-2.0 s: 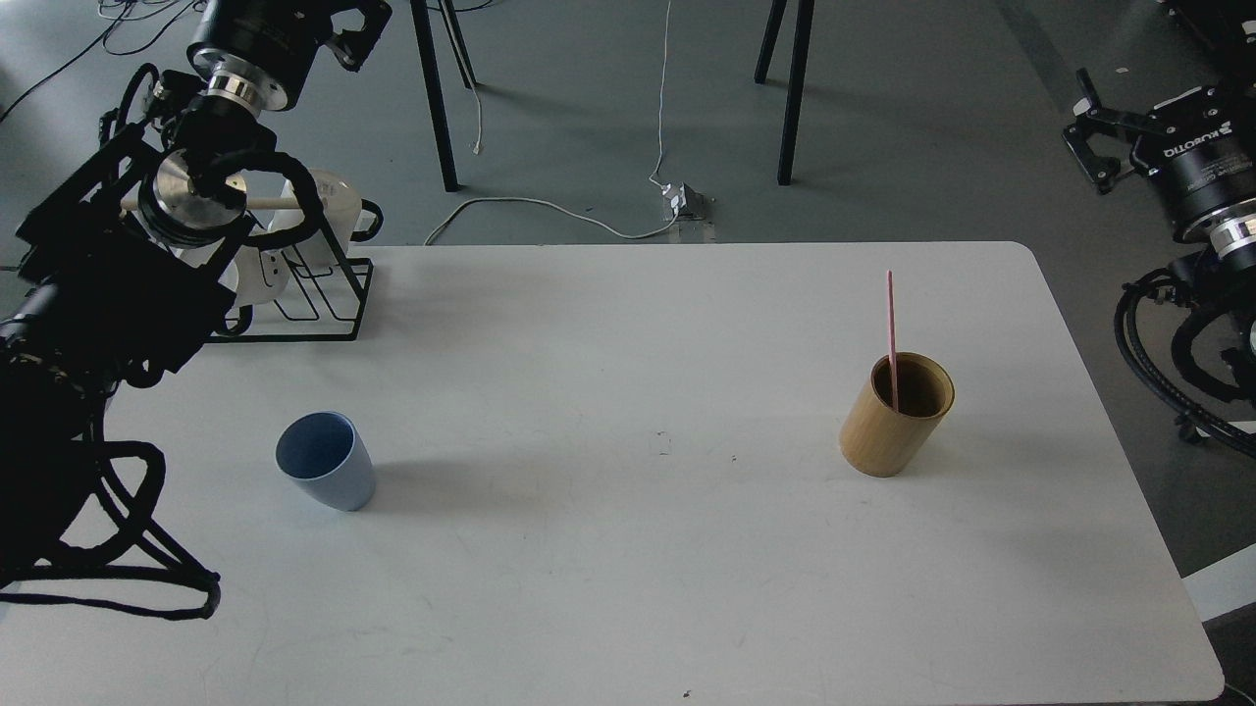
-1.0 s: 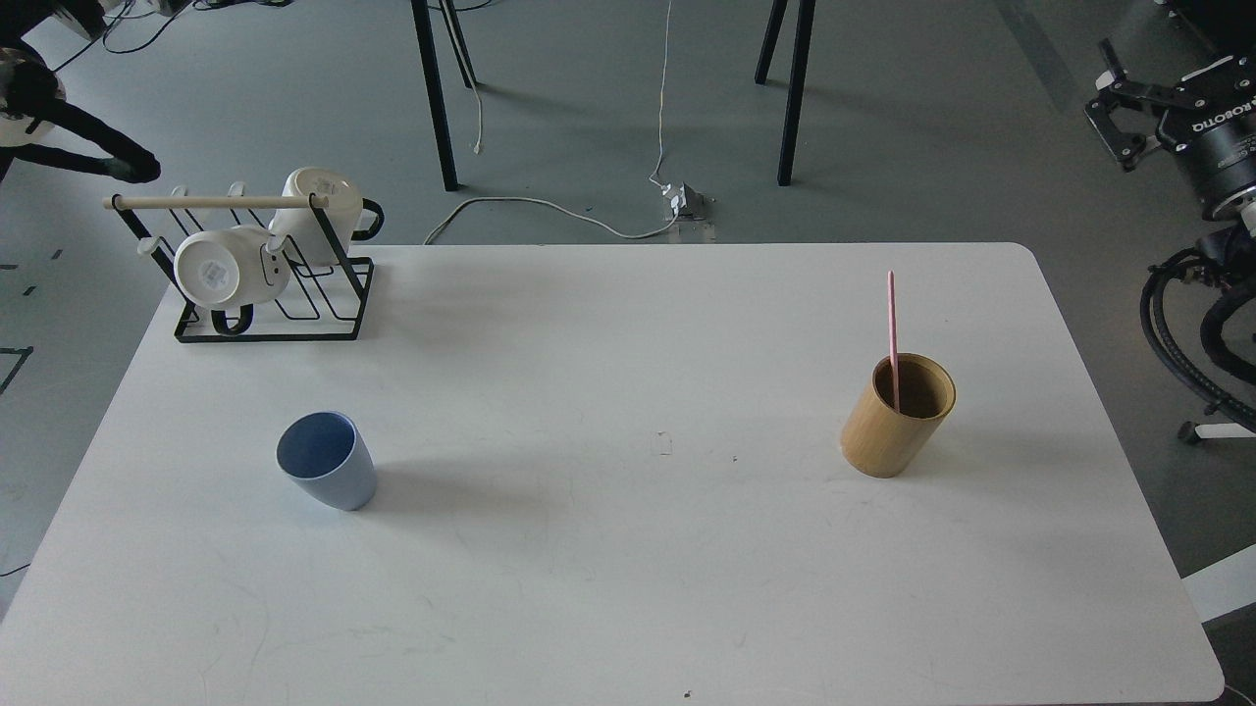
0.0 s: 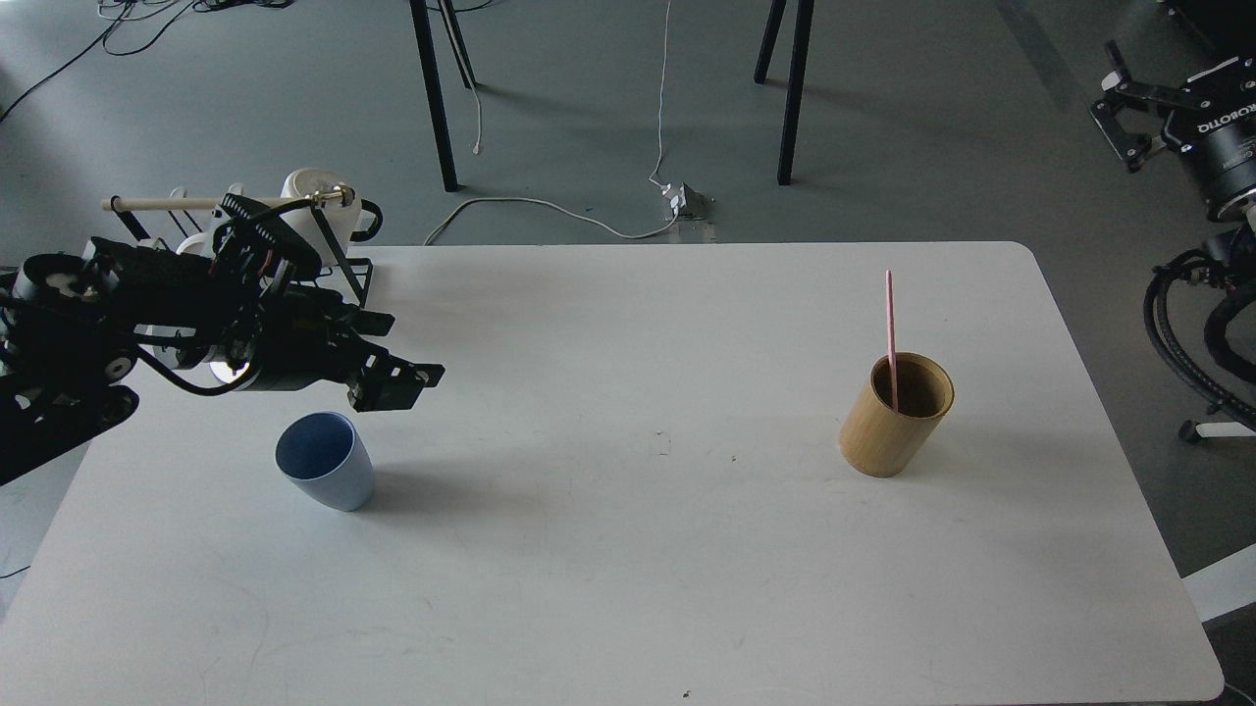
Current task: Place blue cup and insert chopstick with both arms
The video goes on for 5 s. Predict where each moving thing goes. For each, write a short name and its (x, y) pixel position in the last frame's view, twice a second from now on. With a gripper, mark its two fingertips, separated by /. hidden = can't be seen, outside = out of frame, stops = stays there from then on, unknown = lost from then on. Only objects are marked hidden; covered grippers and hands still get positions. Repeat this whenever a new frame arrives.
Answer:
blue cup: (326, 461) (326, 461) (326, 461) (326, 461) (349, 407) (632, 414) (683, 450) (665, 453) stops
robot's left gripper: (433, 369)/(387, 324) (361, 420)/(320, 378) (306, 430)/(281, 405) (300, 425)/(293, 418) (321, 366)/(321, 366) (618, 357)/(618, 357) (674, 405)/(672, 402) (655, 413)/(652, 406) (698, 415)/(669, 356) outside/(628, 26) outside/(304, 1)
robot's right gripper: outside/(1115, 36) outside/(1131, 36) outside/(1134, 37) outside/(1136, 37) outside/(1146, 34) outside outside outside outside outside (1137, 7)/(1138, 93)

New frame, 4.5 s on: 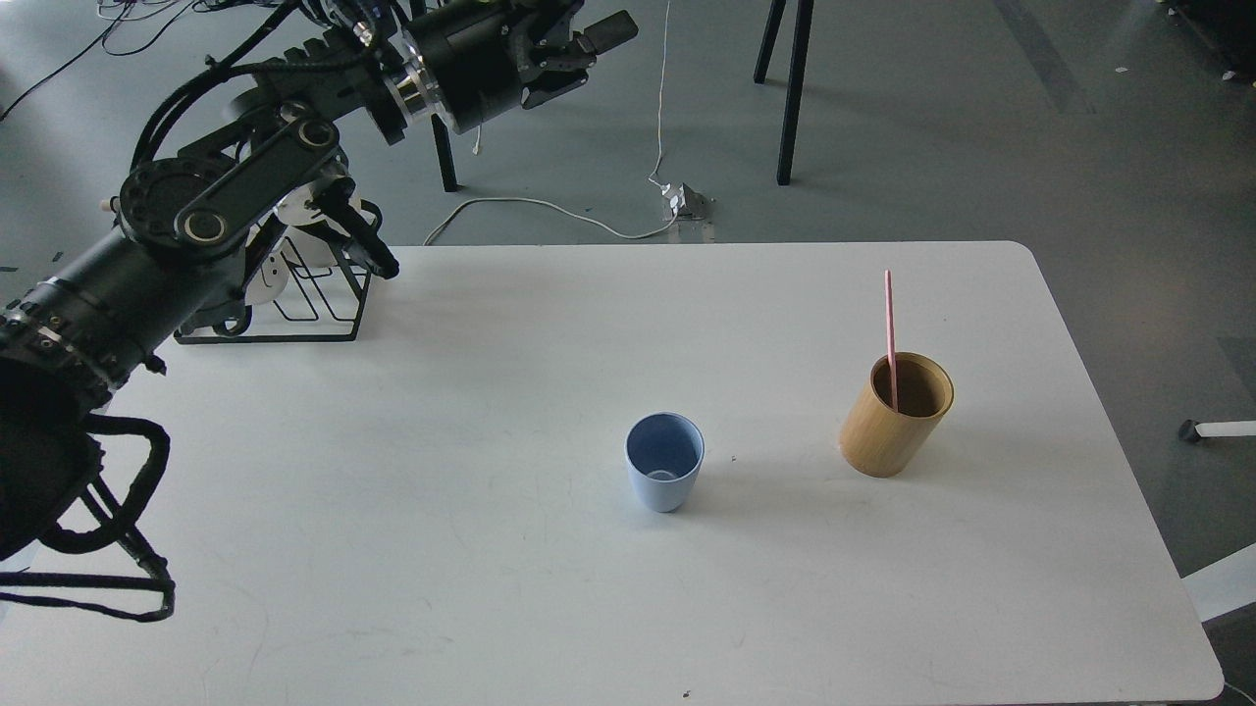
pink chopstick: (893, 363) (893, 363) (893, 363) (895, 362) (901, 361) (910, 330) (895, 173) (683, 317) (679, 368) (670, 410) (675, 404)
robot's left gripper: outside/(607, 3) outside/(287, 16) (152, 36)/(248, 95) (170, 39)/(265, 97) (169, 44)/(263, 103) (166, 41)/(260, 100) (164, 36)/(258, 96) (159, 38)/(254, 98) (137, 29)/(234, 90) stops
robot's right gripper: outside (1100, 40)/(1114, 116) (931, 249)/(992, 254) (866, 330)/(899, 317) (883, 329)/(885, 329) (899, 312)/(900, 312) (867, 137)/(868, 137) (654, 283)/(654, 282) (653, 336)/(658, 334) (653, 353)/(676, 345) (726, 69)/(786, 91)

